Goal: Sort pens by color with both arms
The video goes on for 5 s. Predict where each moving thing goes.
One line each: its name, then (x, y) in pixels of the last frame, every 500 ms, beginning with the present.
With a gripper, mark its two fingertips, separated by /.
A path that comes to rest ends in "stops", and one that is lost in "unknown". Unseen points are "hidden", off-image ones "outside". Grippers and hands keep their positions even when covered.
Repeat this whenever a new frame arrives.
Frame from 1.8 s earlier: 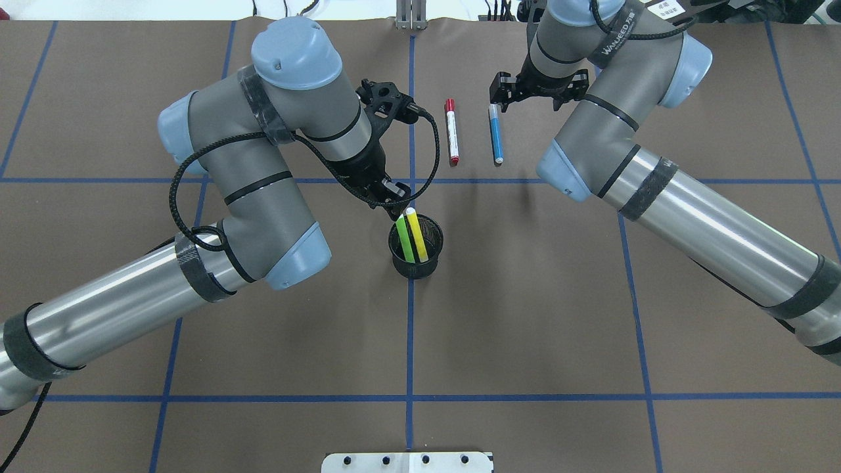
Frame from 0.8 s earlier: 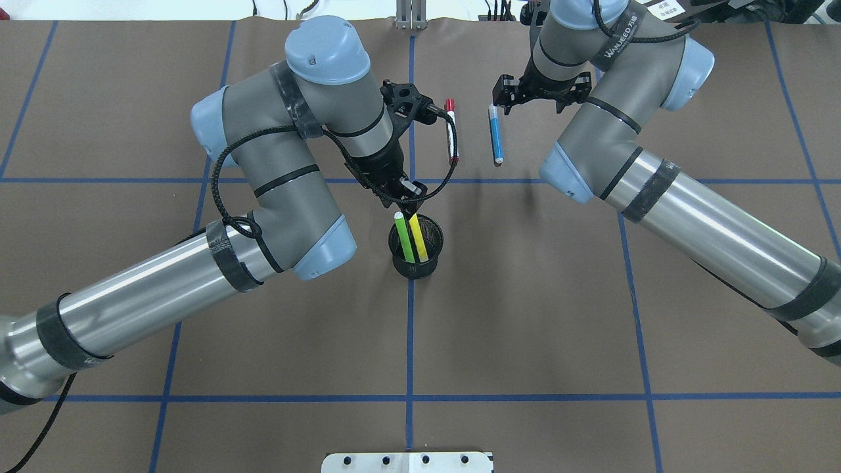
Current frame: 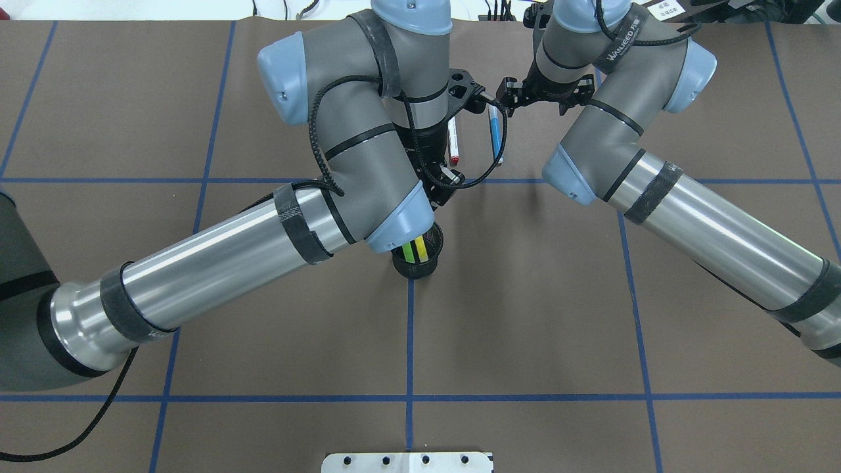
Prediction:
green marker: (405, 240) (405, 240) hidden hidden hidden hidden hidden (365, 197) (352, 155) (335, 129) hidden
robot's left gripper: (410, 197)/(431, 210) (398, 195)/(417, 212) (391, 204)/(409, 221) (392, 214)/(408, 229) (396, 218)/(405, 227) (392, 220)/(400, 229) (381, 223)/(388, 232) (351, 201)/(359, 209) (326, 143)/(335, 151) (308, 129)/(319, 133) (334, 111)/(346, 109)

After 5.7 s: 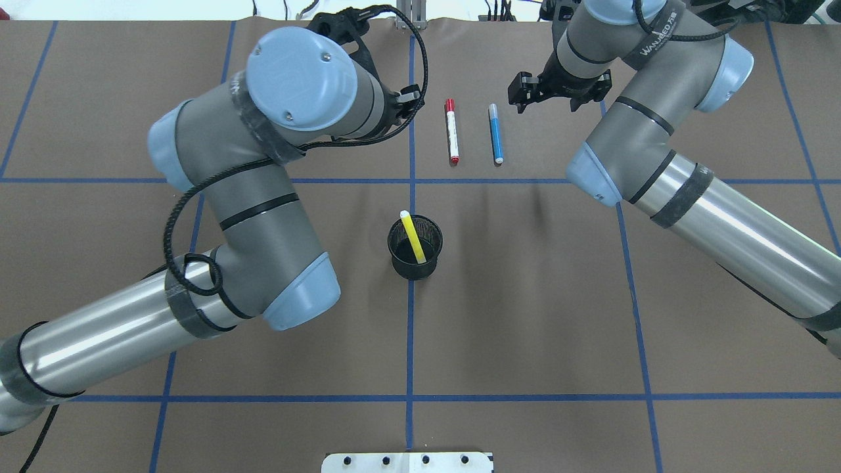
robot's left gripper: (385, 122)/(395, 117) (420, 105)/(429, 101) (410, 97)/(419, 94) (406, 97)/(415, 95) (411, 106)/(419, 104) (414, 113)/(423, 112) (413, 114)/(425, 113) (403, 111)/(443, 108) (366, 104)/(415, 101) (271, 100)/(326, 101) (181, 104)/(235, 109)
robot's right gripper: (521, 108)/(570, 107) (524, 111)/(572, 109) (525, 112)/(573, 110) (525, 112)/(573, 110) (525, 112)/(573, 110) (525, 112)/(574, 110) (525, 112)/(573, 110) (523, 110)/(571, 108) (516, 107)/(565, 106) (498, 107)/(550, 108) (435, 128)/(492, 129)

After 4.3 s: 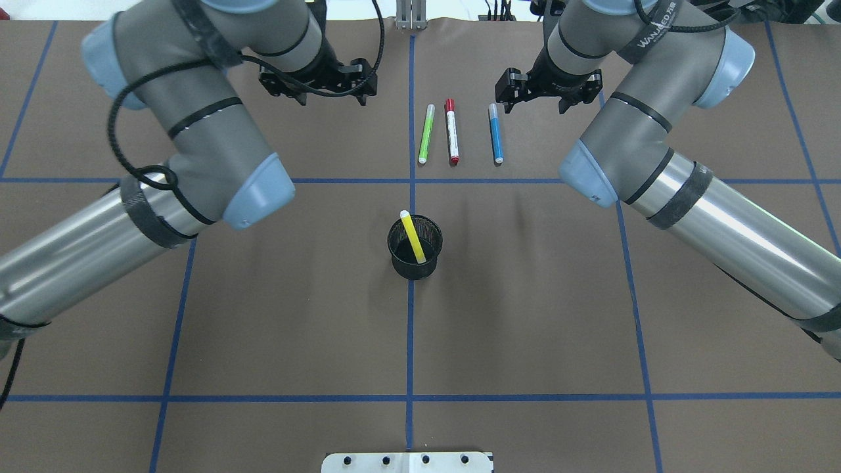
robot's left gripper: (307, 99)/(361, 99) (206, 102)/(261, 105) (149, 117)/(202, 125) (106, 138)/(158, 148) stops
robot's right gripper: (508, 108)/(558, 108) (463, 119)/(518, 120) (388, 141)/(444, 140) (360, 169)/(414, 161) (370, 200)/(422, 185) (380, 209)/(424, 194) (394, 210)/(423, 199) (392, 219)/(417, 209) (396, 219)/(412, 213) (403, 218)/(414, 214) (403, 215)/(412, 212)

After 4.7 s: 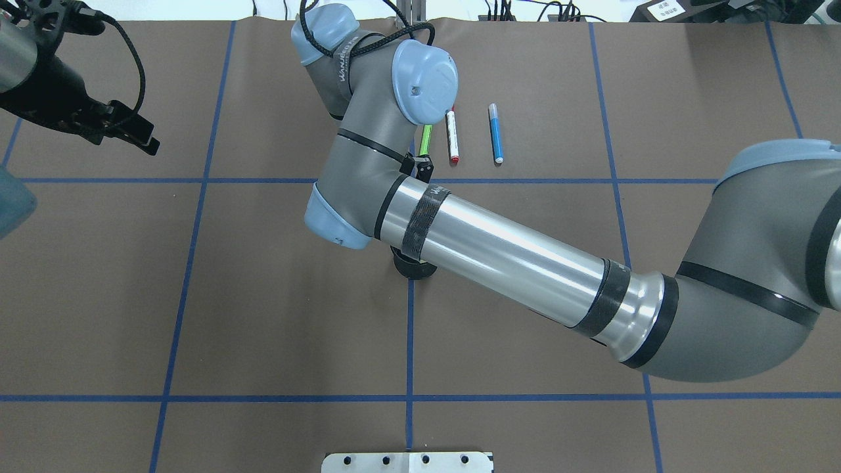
yellow marker: hidden hidden hidden hidden (413, 99) (406, 100) (399, 103) (392, 106) (391, 138) (393, 142) hidden
robot's right gripper: (404, 218)/(413, 214) (403, 210)/(412, 207) (401, 182)/(412, 179) (404, 131)/(415, 128) (408, 94)/(419, 93) (401, 81)/(411, 82) (389, 74)/(398, 76) (388, 99)/(396, 101) (381, 111)/(394, 113) (365, 109)/(403, 117) (356, 96)/(402, 106)

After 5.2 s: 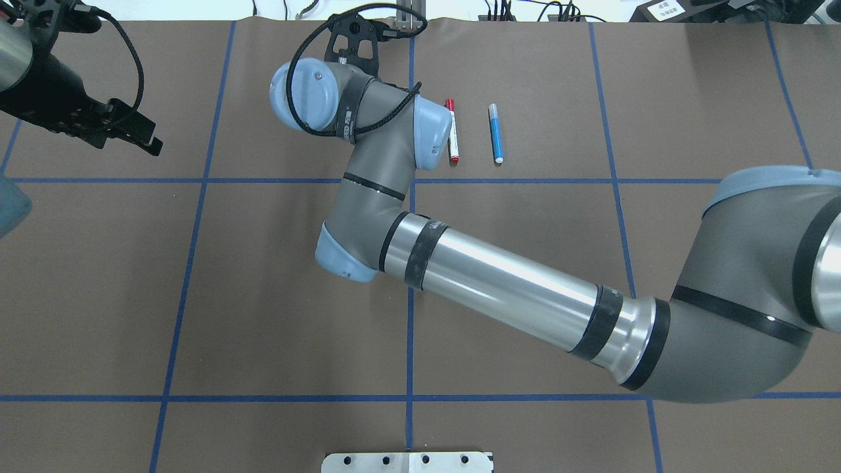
robot's left gripper: (106, 143)/(157, 150) (83, 139)/(136, 146) outside/(33, 133) outside outside outside outside outside outside outside outside
robot's right gripper: (360, 86)/(407, 95) (427, 62)/(478, 65) (544, 68)/(594, 62) (677, 73)/(726, 62) (789, 100)/(836, 84) outside outside outside outside outside outside

